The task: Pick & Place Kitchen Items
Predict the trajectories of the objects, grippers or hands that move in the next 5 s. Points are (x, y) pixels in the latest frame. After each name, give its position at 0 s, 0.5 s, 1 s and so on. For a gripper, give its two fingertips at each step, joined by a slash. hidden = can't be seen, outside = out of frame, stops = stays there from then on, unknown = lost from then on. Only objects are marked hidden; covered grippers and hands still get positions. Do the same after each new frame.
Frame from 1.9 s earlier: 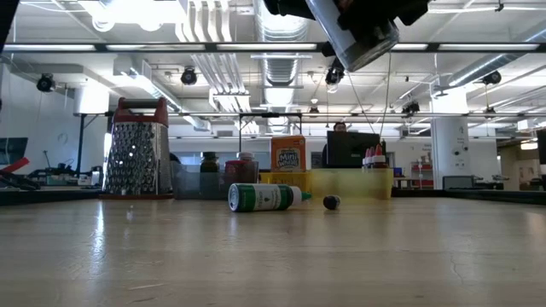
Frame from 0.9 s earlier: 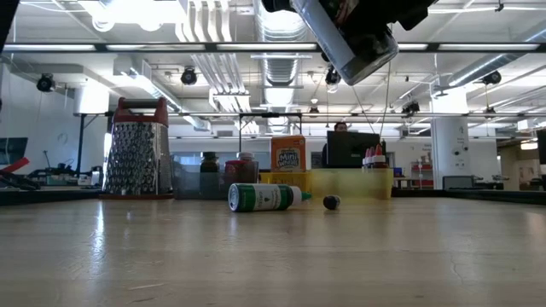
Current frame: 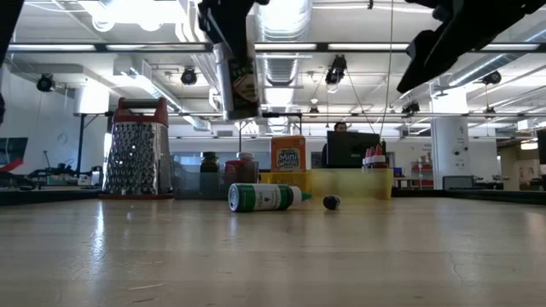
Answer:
clear spice jar with tan lid: (236, 79) (216, 109) (210, 140) (207, 159) (206, 172) stops
robot's left gripper: (235, 69)/(242, 63) (211, 98)/(222, 96) (203, 129)/(217, 126) (200, 146)/(215, 143) (199, 161)/(215, 159) (198, 162)/(216, 160) (198, 143)/(216, 140) (206, 101)/(223, 93) (223, 86)/(239, 72) (246, 121)/(271, 104) (246, 152)/(270, 145)
robot's right gripper: (426, 71)/(400, 92) (441, 48)/(415, 80) (451, 36)/(421, 69) (452, 38)/(420, 67) (452, 39)/(420, 68) (453, 40)/(420, 68) (453, 40)/(420, 68) (452, 40)/(418, 67) (437, 44)/(409, 67) (434, 44)/(408, 67) (432, 43)/(407, 66)

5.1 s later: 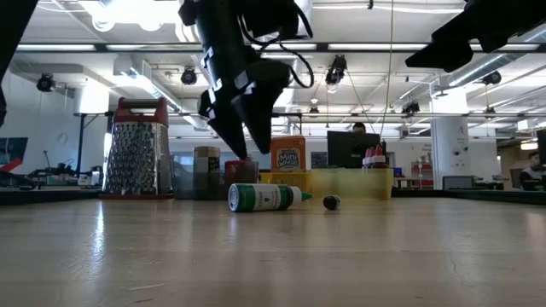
green and white squeeze bottle: (266, 197) (266, 197) (266, 197) (267, 197) (267, 197) (317, 137) (358, 87) (370, 61) (369, 53) (367, 45) (366, 43)
robot's left gripper: (242, 156)/(265, 151) (230, 193)/(251, 194) (233, 204)/(248, 209) (236, 204)/(247, 208) (238, 204)/(245, 207) (290, 161)/(300, 156) (339, 118)/(346, 108) (353, 92)/(359, 83) (352, 77)/(356, 70) (350, 72)/(354, 66) (350, 71)/(354, 65)
robot's right gripper: (432, 42)/(407, 65) (432, 42)/(407, 65) (430, 44)/(406, 64) (430, 44)/(406, 64) (430, 43)/(406, 65) (433, 57)/(410, 79) (435, 39)/(412, 69) (417, 24)/(397, 55) (397, 19)/(379, 48) (390, 21)/(377, 43) (386, 27)/(380, 36)

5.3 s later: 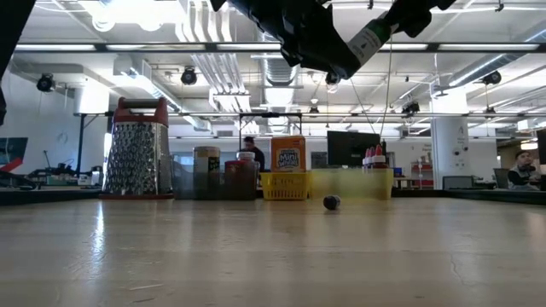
green and white squeeze bottle: (365, 44) (370, 61) (372, 93) (363, 115) (351, 136) (352, 156) (352, 163) (352, 170) stops
robot's left gripper: (350, 72)/(354, 65) (340, 83)/(346, 73) (297, 83)/(309, 69) (289, 84)/(302, 69) (271, 85)/(285, 74) (258, 107)/(273, 99) (257, 108)/(273, 100) stops
robot's right gripper: (385, 28)/(379, 36) (383, 31)/(379, 38) (391, 82)/(391, 86) (369, 98)/(371, 101) (354, 121)/(355, 122) (353, 141)/(354, 143) (353, 152)/(354, 153) (354, 161)/(354, 162) (353, 164)/(354, 164) (354, 164)/(354, 165) (351, 127)/(351, 128)

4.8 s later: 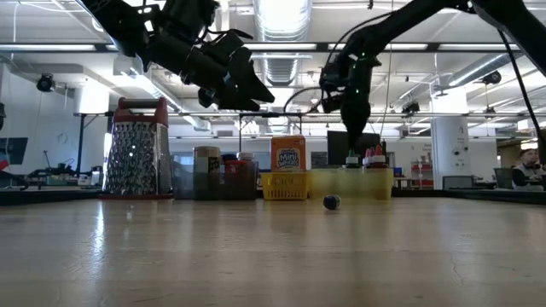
small dark bottle with white cap: (332, 202) (332, 202) (332, 202) (332, 202) (332, 202) (332, 202) (332, 202) (334, 202) (340, 200) (362, 173) (373, 107)
robot's left gripper: (258, 108)/(273, 99) (258, 113)/(274, 100) (262, 93)/(285, 73) (289, 135)/(325, 117) (306, 178)/(350, 168) (305, 204)/(350, 198) (305, 201)/(344, 198) (318, 199)/(338, 198) (322, 203)/(334, 204) (343, 182)/(353, 180) (360, 127)/(366, 118)
robot's right gripper: (352, 149)/(352, 150) (362, 88)/(363, 91) (386, 74)/(387, 77) (397, 94)/(398, 95) (396, 84)/(398, 84) (395, 85)/(397, 85) (394, 83)/(395, 83) (394, 84)/(395, 83) (393, 84)/(393, 84) (395, 90)/(394, 93) (400, 64)/(394, 73)

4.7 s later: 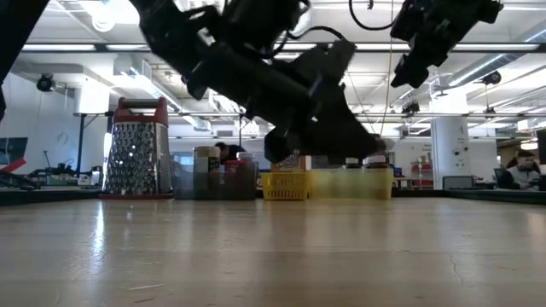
small dark bottle with white cap: (380, 146) (370, 82) (385, 38) (393, 56) (391, 47) (390, 51) (389, 52) (390, 52) (363, 94) (335, 136) (329, 155)
robot's left gripper: (362, 155)/(371, 148) (360, 96)/(365, 87) (375, 52)/(381, 44) (383, 68)/(389, 62) (380, 58)/(387, 52) (380, 60)/(387, 54) (381, 60)/(387, 54) (380, 54)/(388, 47) (300, 57)/(314, 46) (261, 73)/(273, 62) (256, 66)/(270, 63)
robot's right gripper: (396, 80)/(393, 86) (402, 54)/(393, 66) (396, 42)/(387, 54) (406, 42)/(396, 56) (404, 40)/(391, 57) (398, 42)/(389, 53) (395, 45)/(392, 50) (395, 46)/(392, 50) (386, 78)/(384, 81) (339, 121)/(339, 122) (329, 146)/(329, 146)

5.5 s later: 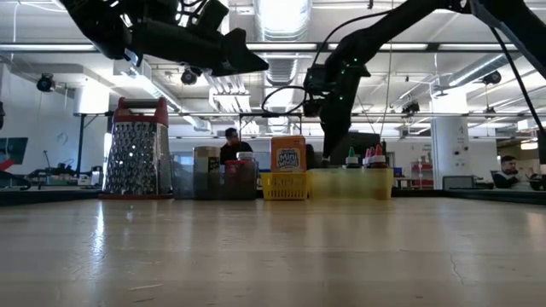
small dark bottle with white cap: (325, 167) (326, 172) (328, 181) (330, 184) (330, 187) (329, 188) hidden hidden hidden hidden hidden
robot's left gripper: (253, 70)/(267, 67) (253, 70)/(267, 67) (253, 70)/(267, 67) (254, 69)/(268, 66) (254, 69)/(268, 65) (254, 69)/(268, 65) (254, 70)/(268, 67) (255, 63)/(265, 57) (224, 30)/(223, 23) (187, 48)/(186, 46) (171, 69)/(170, 68)
robot's right gripper: (326, 156)/(327, 156) (327, 162)/(327, 163) (329, 170)/(329, 171) (328, 174)/(329, 174) (328, 185)/(328, 185) (329, 185)/(329, 186) (327, 172)/(328, 173) (337, 96)/(338, 99) (378, 37)/(378, 38) (387, 66)/(387, 66) (393, 71)/(393, 71)

